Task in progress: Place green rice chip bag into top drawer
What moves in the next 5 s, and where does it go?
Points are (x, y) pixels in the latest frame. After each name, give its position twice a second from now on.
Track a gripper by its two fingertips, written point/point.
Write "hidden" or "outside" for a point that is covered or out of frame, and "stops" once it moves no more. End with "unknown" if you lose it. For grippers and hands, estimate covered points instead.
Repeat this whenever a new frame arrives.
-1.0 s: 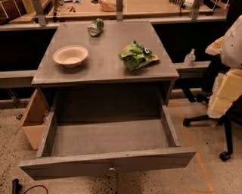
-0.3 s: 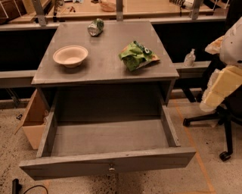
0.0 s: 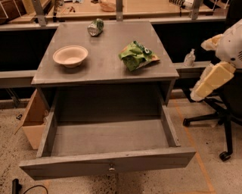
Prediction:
green rice chip bag: (138, 56) (138, 56) (138, 56) (138, 56) (138, 56) (137, 56) (133, 55) (131, 53) (127, 46) (123, 51) (118, 56)
robot gripper: (194, 97)/(202, 45) (179, 82)/(189, 35) (167, 76)/(180, 32) (155, 72)/(170, 32) (143, 69)/(160, 31) (131, 67)/(145, 34) (125, 69)/(133, 46) (128, 64)/(133, 43) (131, 57)/(134, 33) (130, 62)/(132, 37) (123, 67)/(126, 42)

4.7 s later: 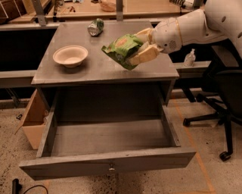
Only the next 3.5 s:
green rice chip bag: (124, 51) (115, 59) (108, 85) (105, 113) (105, 129) (103, 131) (105, 133) (108, 136)
robot gripper: (130, 61)/(132, 37) (119, 70)/(124, 44) (111, 96)/(117, 71) (106, 124)/(112, 101) (106, 138)/(110, 117) (102, 139)/(107, 119) (104, 135)/(113, 108) (107, 132)/(119, 98)

